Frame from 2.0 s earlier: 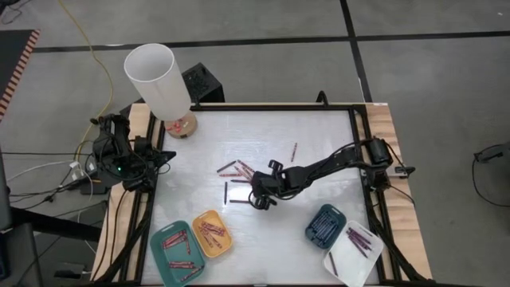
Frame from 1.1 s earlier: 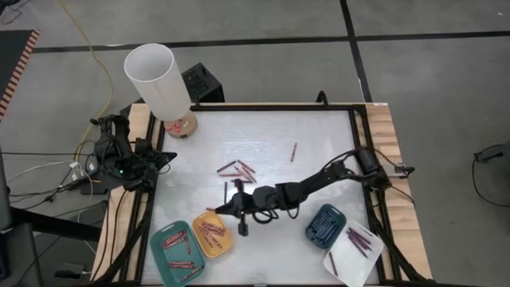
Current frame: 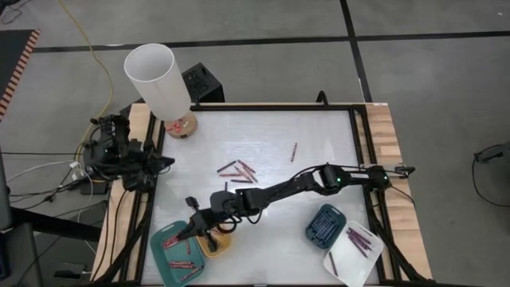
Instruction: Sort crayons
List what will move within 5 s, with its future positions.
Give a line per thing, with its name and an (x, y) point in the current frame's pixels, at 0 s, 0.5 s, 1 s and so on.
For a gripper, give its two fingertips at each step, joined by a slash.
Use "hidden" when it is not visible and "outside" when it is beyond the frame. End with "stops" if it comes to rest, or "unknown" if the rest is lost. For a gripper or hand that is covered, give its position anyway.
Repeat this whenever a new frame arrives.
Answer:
red crayon: (178, 238) (177, 243) (175, 245) (176, 248) (178, 251) (180, 253) (181, 255) (182, 258) stops
robot's left gripper: (173, 157)/(173, 157) (171, 178)/(171, 178) (172, 181)/(172, 181) (173, 181)/(173, 181) (173, 178)/(173, 178) stops
robot's right gripper: (177, 240)/(177, 239) (176, 246)/(176, 246) (173, 248)/(173, 248) (174, 249)/(174, 249) (178, 255)/(178, 255) (180, 256)/(180, 256) (181, 255)/(180, 253) (181, 250)/(179, 246) (205, 195)/(204, 191) (223, 168)/(222, 165) (218, 169)/(216, 162)

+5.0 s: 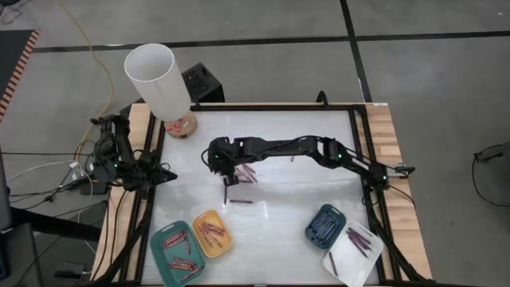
robot's right gripper: (218, 169)/(216, 162) (219, 170)/(217, 161) (226, 169)/(225, 162) (229, 168)/(229, 167) (225, 165)/(225, 165) (229, 159)/(229, 159) (245, 179)/(245, 179) (279, 226)/(279, 226) (307, 256)/(307, 256) (341, 246)/(341, 246) (357, 248)/(357, 248)

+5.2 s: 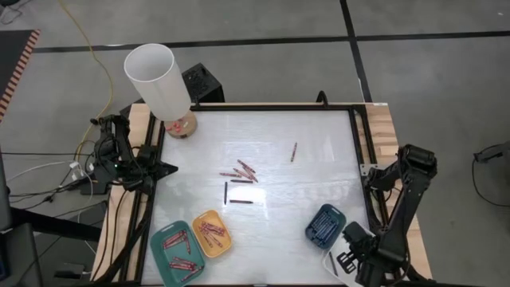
robot's left gripper: (178, 169)/(178, 169) (177, 173)/(177, 173) (177, 173)/(177, 173) (177, 173)/(177, 173) (177, 178)/(177, 178) (176, 181)/(176, 181) stops
robot's right gripper: (356, 248)/(356, 248) (353, 249)/(356, 247) (329, 253)/(331, 251) (256, 220)/(257, 216) (238, 203)/(238, 198) (238, 200)/(238, 190) (237, 201)/(238, 191) (239, 203)/(240, 195) (235, 211)/(235, 201) (236, 212)/(237, 203) (240, 208)/(241, 204)

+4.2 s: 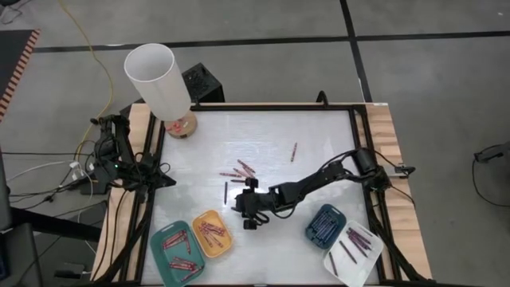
robot's right gripper: (234, 211)/(235, 201) (237, 212)/(238, 203) (241, 205)/(241, 205) (234, 203)/(234, 203) (226, 212)/(226, 212) (275, 223)/(276, 223) (351, 233)/(351, 233) (358, 239)/(358, 239) (350, 244)/(351, 243) (346, 245)/(349, 242) (304, 226)/(306, 222)

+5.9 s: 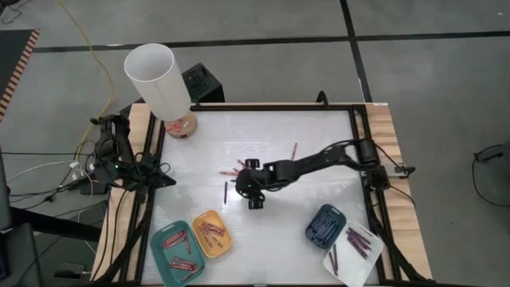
robot's right gripper: (242, 192)/(242, 183) (242, 186)/(242, 178) (243, 185)/(244, 178) (246, 183)/(246, 180) (245, 181)/(245, 181) (241, 184)/(241, 184) (278, 202)/(278, 202) (335, 226)/(335, 226) (372, 250)/(372, 250) (363, 250)/(363, 250) (354, 257)/(357, 255)

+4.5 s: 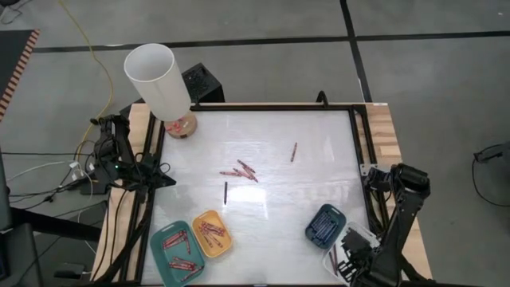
dark blue crayon: (226, 193) (226, 193) (226, 193) (226, 193) (226, 193) (226, 193) (227, 194) (235, 201) (242, 206) (251, 208) (259, 210)
red crayon: (230, 174) (230, 174) (230, 174) (230, 174) (230, 174) (230, 175) (232, 181) (234, 185) (236, 187) hidden hidden
robot's right gripper: (363, 250)/(363, 250) (354, 257)/(357, 255) (316, 238)/(319, 235) (261, 185)/(262, 182) (227, 169)/(227, 166) (225, 173)/(225, 168) (225, 176)/(226, 168) (229, 184)/(229, 175) (230, 183)/(229, 174) (246, 190)/(242, 182) (253, 193)/(248, 185)

